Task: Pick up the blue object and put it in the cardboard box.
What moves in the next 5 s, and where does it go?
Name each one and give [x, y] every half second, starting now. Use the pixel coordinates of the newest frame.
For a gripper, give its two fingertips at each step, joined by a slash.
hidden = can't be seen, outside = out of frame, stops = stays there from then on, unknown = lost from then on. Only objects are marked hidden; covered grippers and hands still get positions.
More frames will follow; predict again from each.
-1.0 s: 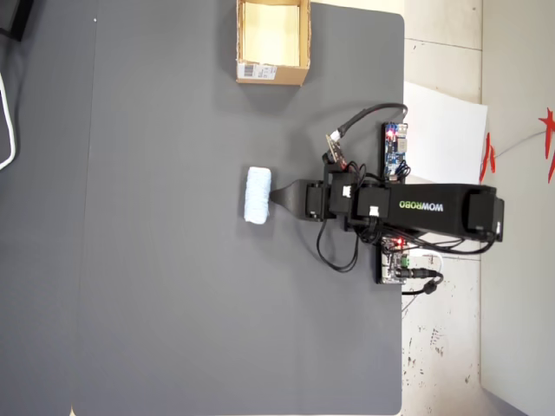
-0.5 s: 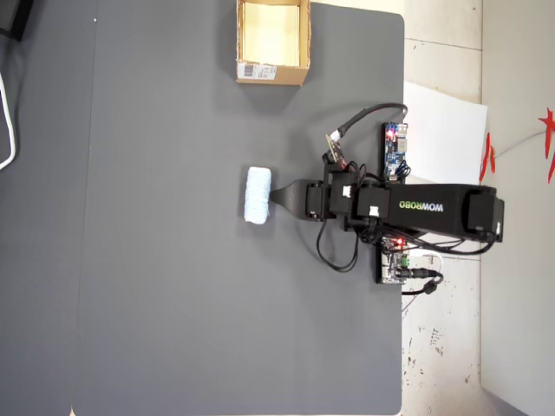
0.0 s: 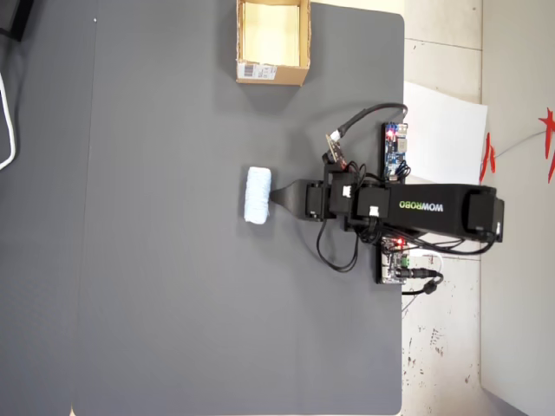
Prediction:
light blue yarn spool: [258, 195] [258, 195] [258, 195] [258, 195] [258, 195] [255, 194] [264, 184] [270, 142] [274, 78] [275, 28] [264, 14]
black robot gripper: [270, 196]/[273, 198] [269, 193]/[273, 196] [264, 189]/[274, 195] [253, 184]/[276, 194] [242, 185]/[271, 193] [239, 185]/[262, 192] [251, 173]/[269, 185] [262, 125]/[275, 146] [273, 52]/[281, 87] [276, 9]/[284, 40] [277, 0]/[282, 33]

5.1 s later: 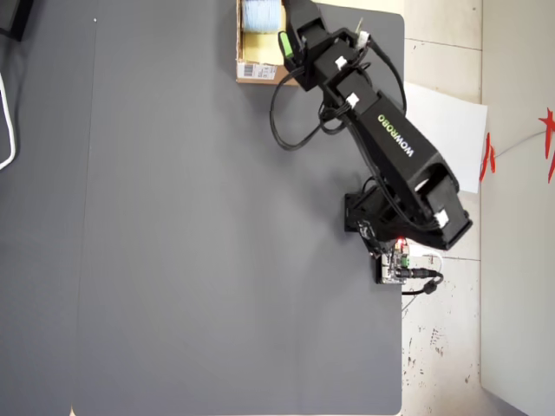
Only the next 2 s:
black robot gripper: [277, 0]/[282, 34] [252, 72]/[261, 101] [258, 114]/[265, 133] [263, 156]/[269, 166] [268, 198]/[272, 199]

